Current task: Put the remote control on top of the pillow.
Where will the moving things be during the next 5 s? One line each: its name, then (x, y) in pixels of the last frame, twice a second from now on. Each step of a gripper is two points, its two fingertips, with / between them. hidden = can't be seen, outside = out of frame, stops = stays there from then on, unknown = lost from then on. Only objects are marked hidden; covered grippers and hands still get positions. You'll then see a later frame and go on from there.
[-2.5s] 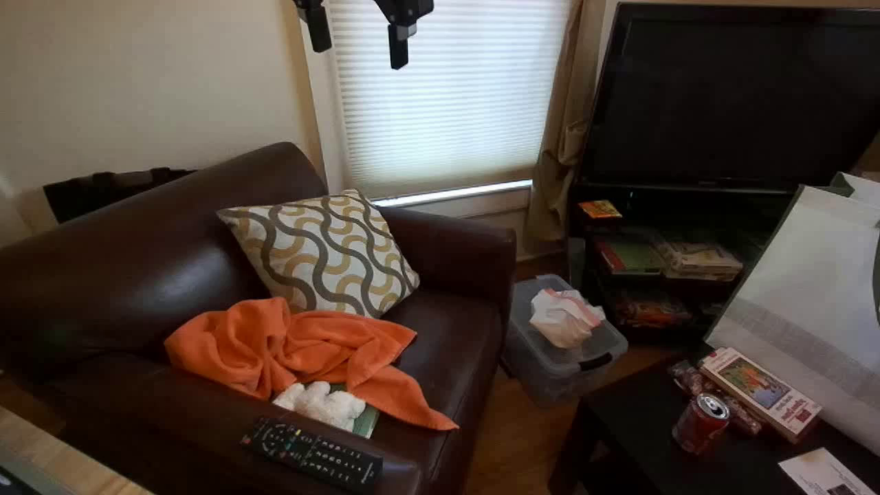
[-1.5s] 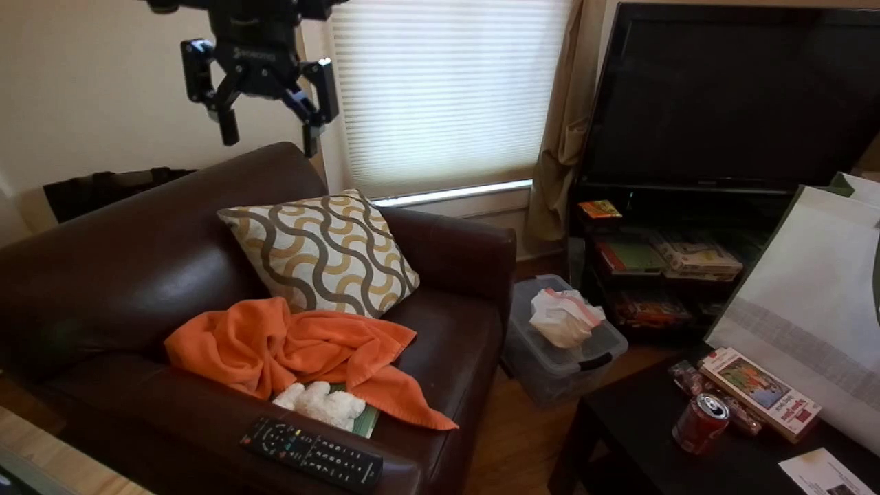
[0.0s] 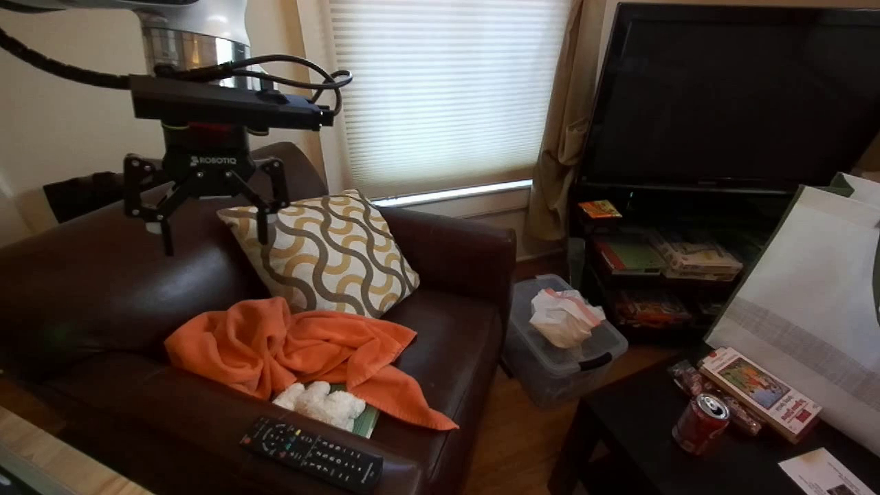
black remote control: (311, 452) (311, 452) (311, 452) (311, 452) (311, 452) (311, 452) (311, 452) (313, 451) (323, 440) (342, 425) (378, 400)
gripper: (262, 244)/(177, 255) (268, 270)/(185, 282) (334, 365)/(266, 393) (345, 360)/(282, 390) (350, 381)/(300, 423) (343, 417)/(296, 469) (341, 433)/(296, 489) (357, 432)/(319, 483) (361, 444)/(339, 476) (383, 425)/(359, 455) (412, 407)/(386, 433)

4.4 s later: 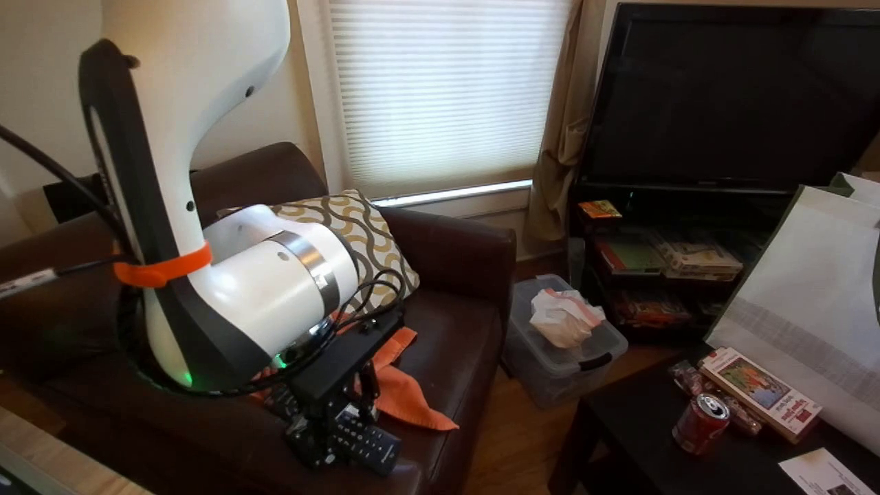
black remote control: (331, 428) (379, 410) (373, 363) (376, 346) (366, 231) (337, 151) (326, 147) (325, 157) (318, 168) (299, 183) (296, 198)
gripper: (373, 431)/(349, 462) (413, 416)/(387, 443) (410, 374)/(385, 396) (413, 358)/(389, 379) (401, 242)/(385, 259) (361, 148)/(352, 162) (356, 151)/(347, 165) (358, 169)/(354, 180) (339, 168)/(341, 176) (310, 177)/(318, 182) (296, 180)/(311, 187)

